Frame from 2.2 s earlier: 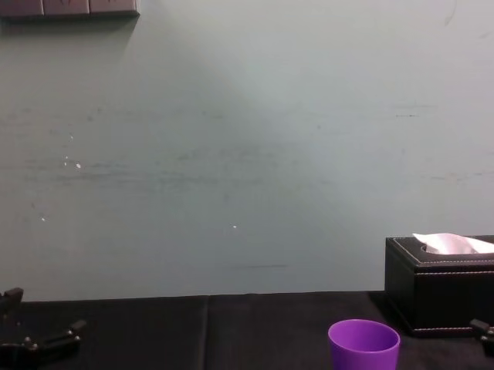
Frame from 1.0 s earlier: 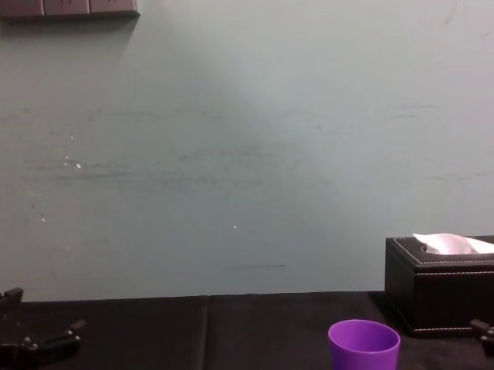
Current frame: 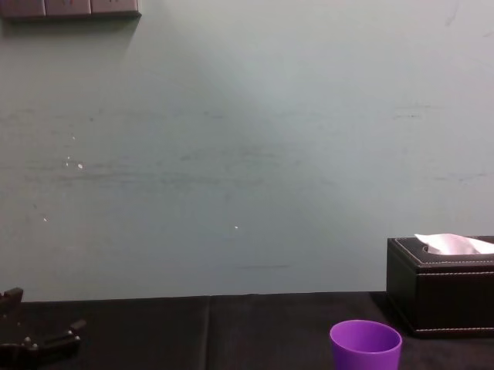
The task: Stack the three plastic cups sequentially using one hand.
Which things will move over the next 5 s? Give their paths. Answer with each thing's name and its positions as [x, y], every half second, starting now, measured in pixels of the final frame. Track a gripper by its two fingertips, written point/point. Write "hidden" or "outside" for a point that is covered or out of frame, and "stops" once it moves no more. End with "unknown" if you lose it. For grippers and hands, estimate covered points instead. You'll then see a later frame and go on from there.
blue plastic cup: hidden hidden hidden hidden hidden hidden hidden hidden hidden [479, 329] [425, 288]
right gripper: outside outside outside outside outside outside outside outside outside [448, 321]/[485, 299] [396, 282]/[427, 266]

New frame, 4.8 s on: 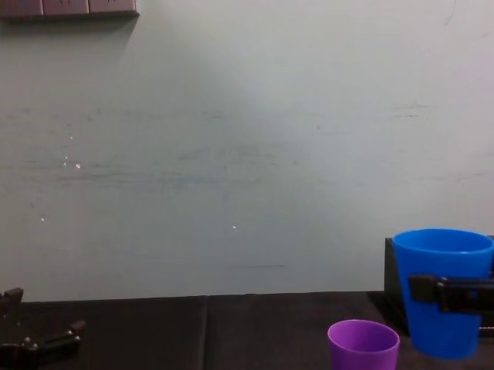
blue plastic cup: [443, 291] [399, 282] [368, 289] [360, 299] [362, 319] [364, 339] [365, 358] stops
right gripper: [413, 287]/[445, 270] [370, 276]/[399, 261] [340, 284]/[367, 267] [334, 294]/[360, 277] [334, 301]/[366, 279] [334, 307]/[372, 281] [334, 313]/[377, 283] [334, 312]/[378, 282] [368, 304]/[414, 276] outside outside

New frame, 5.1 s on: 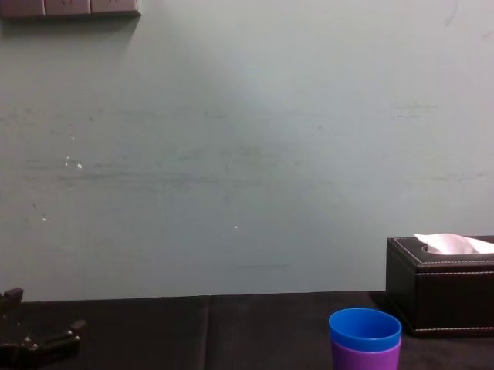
lime green plastic cup: hidden hidden hidden hidden hidden hidden hidden hidden [394, 333] [385, 314] [377, 296]
right gripper: outside outside outside outside outside outside outside outside [364, 331]/[394, 308] [357, 312]/[384, 291] [350, 292]/[375, 274]

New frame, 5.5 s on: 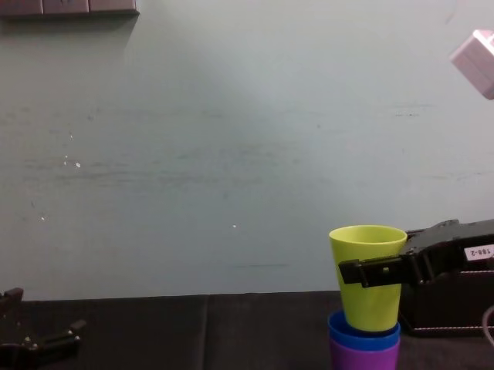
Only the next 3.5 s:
lime green plastic cup: [369, 277] [364, 292] [364, 304] [364, 320] [364, 335] [364, 348] stops
right gripper: [343, 272]/[366, 257] [339, 288]/[361, 271] [338, 301]/[363, 283] [341, 292]/[372, 270] [343, 283]/[380, 258] [357, 276]/[396, 248] [415, 277]/[441, 251] [474, 277]/[485, 254]

